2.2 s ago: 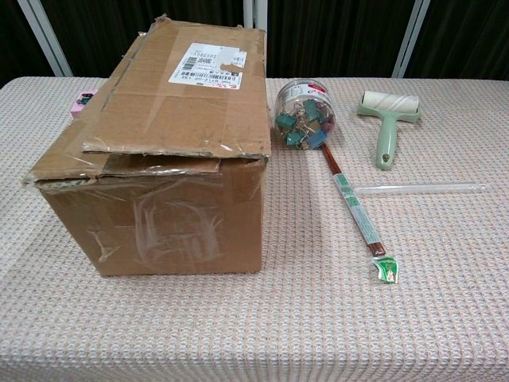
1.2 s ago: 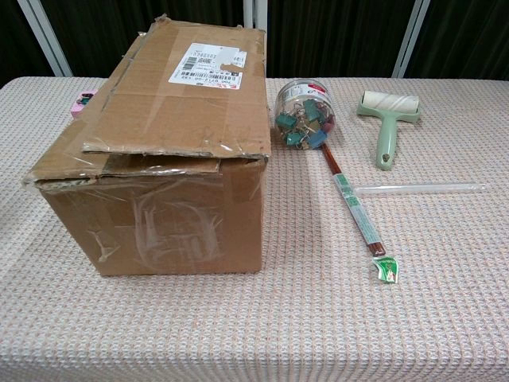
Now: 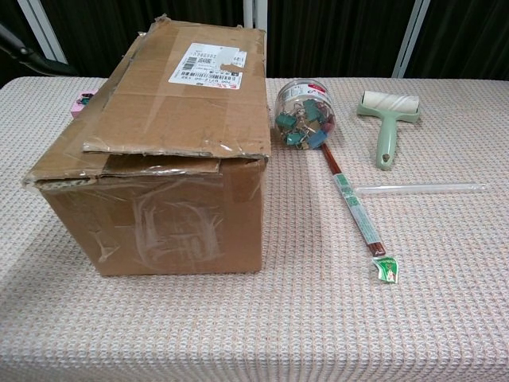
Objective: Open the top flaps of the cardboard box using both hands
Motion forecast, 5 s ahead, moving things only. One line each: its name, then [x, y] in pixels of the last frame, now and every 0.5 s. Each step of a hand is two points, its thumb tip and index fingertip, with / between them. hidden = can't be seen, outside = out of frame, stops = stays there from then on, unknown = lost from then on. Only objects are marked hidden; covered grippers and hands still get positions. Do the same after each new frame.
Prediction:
brown cardboard box: [162, 151] [162, 151] [162, 149] [162, 146] [168, 145] [177, 149] [188, 154] stops
left robot hand: [0, 16]/[78, 72] [22, 5]/[106, 80] [52, 1]/[129, 75] [90, 0]/[156, 52] outside outside outside outside outside outside outside
right robot hand: outside outside outside outside outside outside outside outside outside [239, 0]/[237, 56] [226, 1]/[236, 72]

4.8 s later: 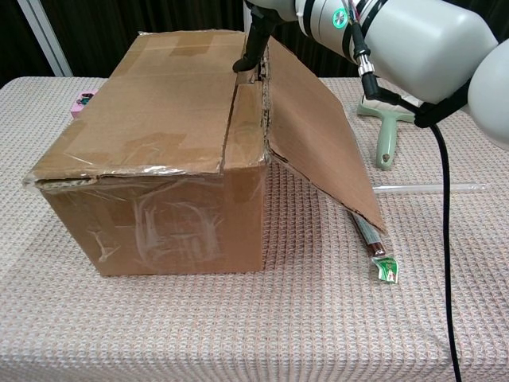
brown cardboard box: [188, 155] [188, 155] [178, 152] [180, 149] [180, 154] [181, 154] [181, 154] [180, 155] [179, 155] [173, 145] [165, 142]
right robot hand: [227, 0]/[234, 69] [224, 3]/[239, 78] [188, 1]/[187, 51] [147, 0]/[131, 18] outside outside [203, 38]/[187, 37] [227, 48]/[202, 66] [222, 68]/[196, 82] outside outside

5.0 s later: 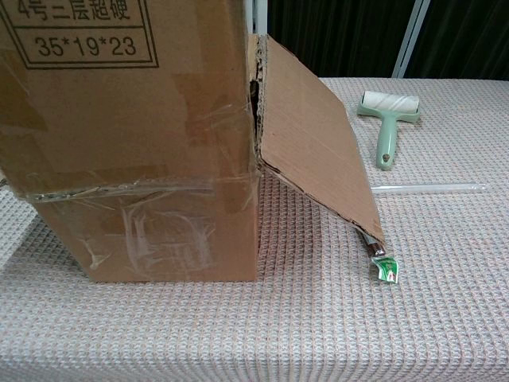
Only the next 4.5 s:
brown cardboard box: [165, 142] [169, 155] [180, 176] [180, 176] [180, 176] [180, 175] [180, 174] [180, 169] [180, 171] [180, 177]
left robot hand: outside outside outside outside [152, 4]/[181, 62] [173, 7]/[197, 88] [157, 0]/[191, 61] outside outside outside

